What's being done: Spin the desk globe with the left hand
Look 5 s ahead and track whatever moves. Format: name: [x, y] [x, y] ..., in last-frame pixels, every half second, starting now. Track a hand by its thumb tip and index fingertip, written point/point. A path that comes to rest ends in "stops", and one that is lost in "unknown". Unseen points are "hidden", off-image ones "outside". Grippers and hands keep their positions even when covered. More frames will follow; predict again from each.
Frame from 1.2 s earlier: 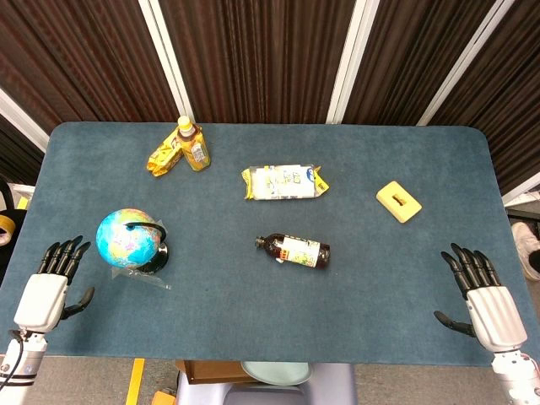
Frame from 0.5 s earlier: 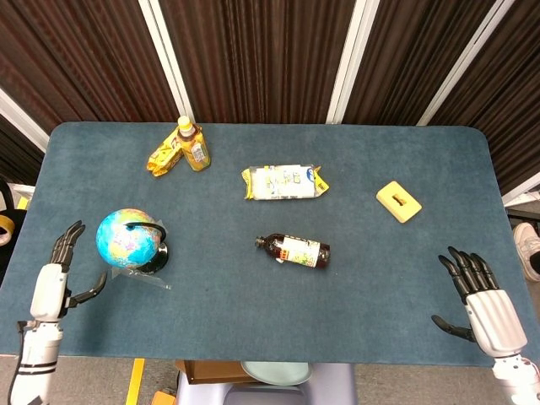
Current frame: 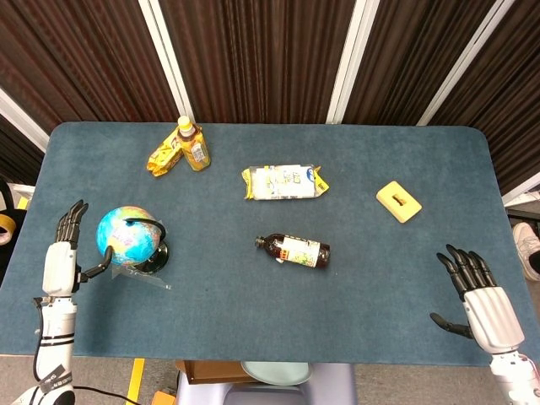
left robot hand: [110, 246]/[88, 204] [100, 241]/[83, 202] [93, 231]/[86, 195] [93, 224]/[87, 187] [100, 230]/[70, 188] [120, 250]/[93, 205] [123, 256]/[98, 211] [119, 253]/[93, 209] [109, 248]/[85, 206] [97, 239]/[81, 202] [93, 227]/[85, 192]
right robot hand: [431, 315]/[438, 254] [431, 315]/[438, 254] [435, 311]/[444, 251] [439, 309]/[450, 248] stops

